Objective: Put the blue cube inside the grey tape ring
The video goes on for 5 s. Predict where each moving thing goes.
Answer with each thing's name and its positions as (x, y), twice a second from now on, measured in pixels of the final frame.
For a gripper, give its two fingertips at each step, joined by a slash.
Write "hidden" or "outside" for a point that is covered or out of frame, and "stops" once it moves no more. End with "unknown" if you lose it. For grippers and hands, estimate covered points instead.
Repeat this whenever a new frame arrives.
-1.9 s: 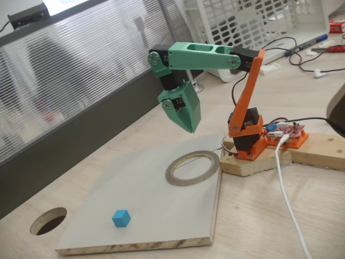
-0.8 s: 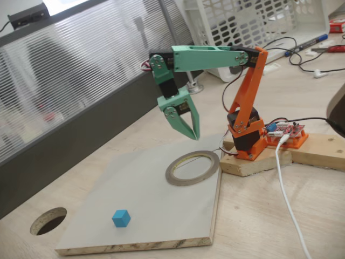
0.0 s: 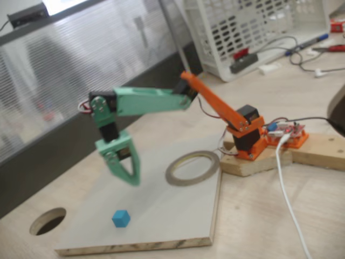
blue cube: (121, 219) (121, 219) (121, 219) (121, 219) (121, 219) (121, 219) (121, 219) (121, 217) (122, 208) (122, 199) (126, 186)
gripper: (144, 194)/(144, 194) (139, 207)/(138, 206) (140, 208)/(140, 207) (140, 209)/(140, 207) (136, 201)/(134, 173) (140, 206)/(136, 176) (147, 215)/(142, 182) (147, 214)/(142, 182) (138, 232)/(137, 211) (123, 238)/(123, 237) (143, 213)/(143, 211)

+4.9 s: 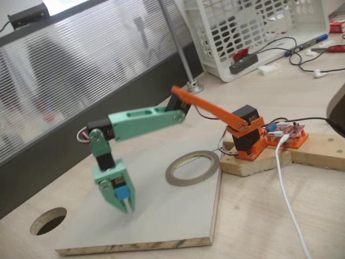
blue cube: (122, 192) (140, 162) (160, 138) (179, 144) (179, 146) (181, 148) (185, 157) (185, 163) (184, 163) stops
gripper: (131, 224)/(131, 222) (156, 179)/(156, 178) (179, 159)/(180, 158) (188, 169)/(189, 168) (185, 171)/(186, 170) (188, 172)/(189, 171) (193, 174)/(199, 165) (195, 170)/(205, 155) (181, 135)/(192, 122) (184, 137)/(190, 129) (184, 136)/(184, 135)

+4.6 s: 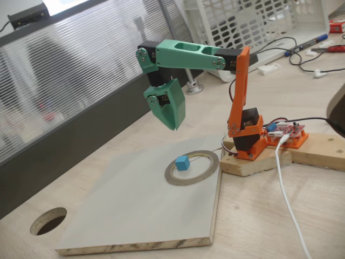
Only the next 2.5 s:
gripper: (184, 136)/(185, 134) (186, 137)/(187, 136) (204, 134)/(206, 133) stops

